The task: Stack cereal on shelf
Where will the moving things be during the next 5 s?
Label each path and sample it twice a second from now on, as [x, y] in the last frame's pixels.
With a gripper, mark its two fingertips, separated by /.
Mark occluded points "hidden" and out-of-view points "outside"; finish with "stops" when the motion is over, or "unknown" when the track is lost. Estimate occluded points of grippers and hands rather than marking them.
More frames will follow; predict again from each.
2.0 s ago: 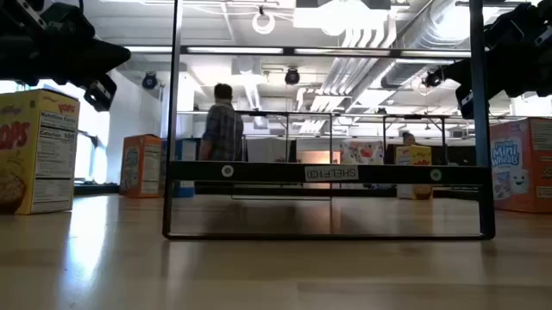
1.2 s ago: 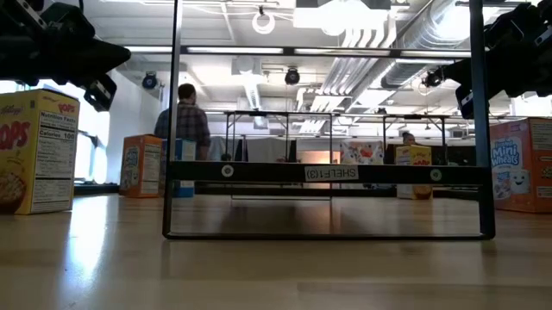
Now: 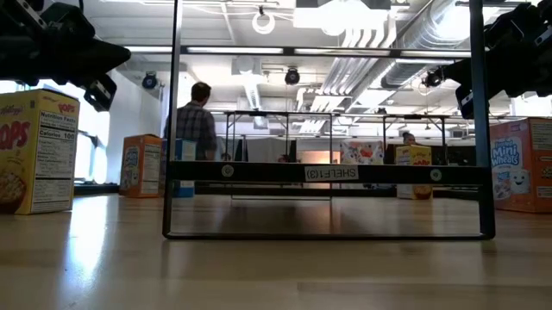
robot's right gripper: [443, 74]/[443, 74] [443, 73]/[443, 74] [436, 24]/[436, 24] [435, 21]/[431, 43] [403, 45]/[426, 73] [394, 96]/[427, 104] [396, 138]/[430, 144] [400, 150]/[433, 156] [402, 156]/[430, 161] [400, 164]/[426, 168] [404, 165]/[422, 168]

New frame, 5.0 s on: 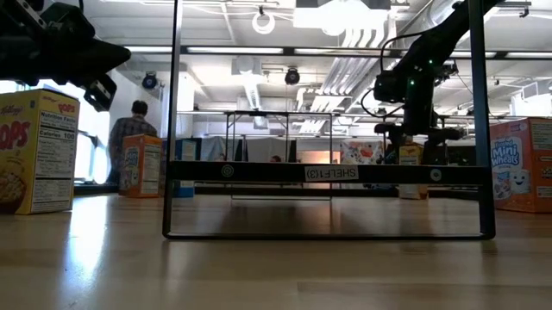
yellow Corn Pops cereal box: [413, 172] [404, 142] [395, 111] [386, 80] [353, 98] [327, 114] [326, 123] [324, 132] [323, 139] stops
robot's right gripper: [404, 165]/[422, 168] [403, 148]/[414, 149] [395, 90]/[404, 93] [374, 74]/[384, 80] [332, 92]/[344, 96] [318, 113]/[330, 114] [319, 123]/[332, 124] [314, 126]/[333, 127] [313, 126]/[337, 127] [308, 106]/[332, 108] [343, 73]/[360, 74]

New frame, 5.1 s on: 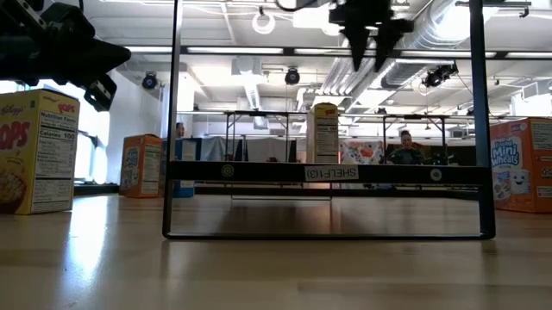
robot's left gripper: [130, 55]/[130, 55] [130, 55]/[130, 55] [130, 42]/[130, 42] outside [137, 14]/outside [140, 18]/outside [126, 1]/outside [82, 63]/[34, 24] [69, 105]/[7, 86] [54, 132]/outside [54, 147]/outside
robot's right gripper: [362, 71]/[379, 72] [382, 41]/[396, 60] [377, 18]/[381, 40] outside/[381, 24] outside/[381, 24] outside/[381, 25] outside/[381, 25] [378, 4]/[381, 29] [378, 9]/[382, 34] [378, 11]/[382, 36] [378, 15]/[382, 39]

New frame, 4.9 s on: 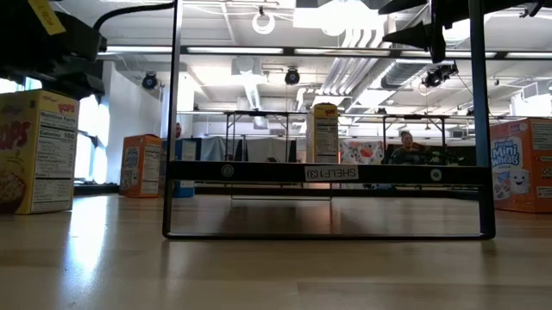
yellow Corn Pops cereal box: [30, 152] [35, 138] [124, 74] [228, 80] [258, 126] [275, 125] [281, 137] stops
robot's left gripper: [54, 146]/outside [49, 145]/[15, 142] [155, 39]/[139, 33] [243, 85]/[253, 79] [251, 125]/[265, 120] [268, 125]/[284, 118] [263, 127]/[286, 117] [262, 101]/[283, 88] [259, 69]/[264, 64] [266, 127]/[266, 127] [275, 137]/[275, 137]

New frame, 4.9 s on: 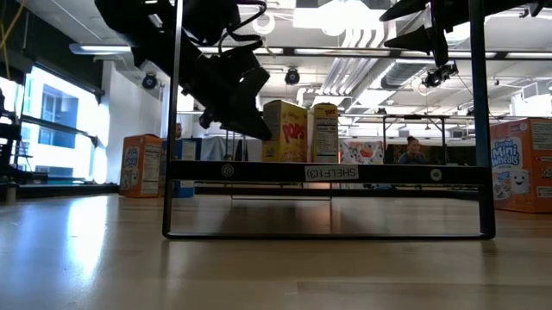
robot's left gripper: [271, 138]/[271, 138] [278, 135]/[278, 135] [290, 138]/[290, 138] [268, 121]/[268, 121] [258, 144]/[258, 144] [264, 139]/[264, 139] [266, 142]/[266, 142] [264, 135]/[264, 135] [270, 130]/[270, 130] [273, 125]/[273, 125] [270, 131]/[270, 131]
robot's right gripper: [379, 20]/[384, 43] [379, 20]/[384, 43] [379, 20]/[384, 43] [368, 30]/[374, 55] [364, 29]/[370, 54] [364, 30]/[370, 55] [365, 36]/[372, 61] stops

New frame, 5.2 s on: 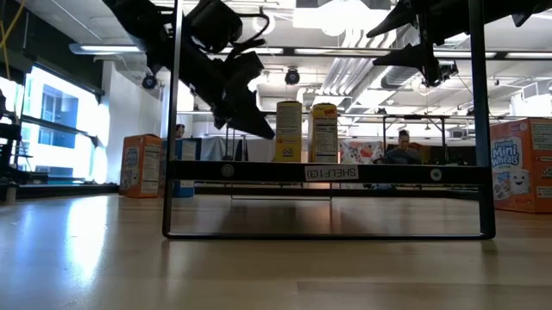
orange Mini-Wheats cereal box: [525, 165] [525, 165] [525, 165] [525, 165] [525, 165] [525, 165] [525, 165] [525, 165] [524, 162] [493, 126] [383, 30]
robot's left gripper: [273, 137]/[273, 137] [282, 134]/[282, 134] [290, 128]/[290, 128] [292, 124]/[292, 124] [253, 35]/[253, 35] outside outside outside outside outside outside
robot's right gripper: [366, 37]/[372, 62] [366, 37]/[372, 62] [366, 37]/[372, 62] [366, 37]/[372, 62] [372, 23]/[379, 48] [479, 75]/[510, 79] [491, 126]/[523, 127] [497, 147]/[529, 147] [495, 151]/[527, 151] [485, 115]/[494, 118] [373, 15]/[382, 26]

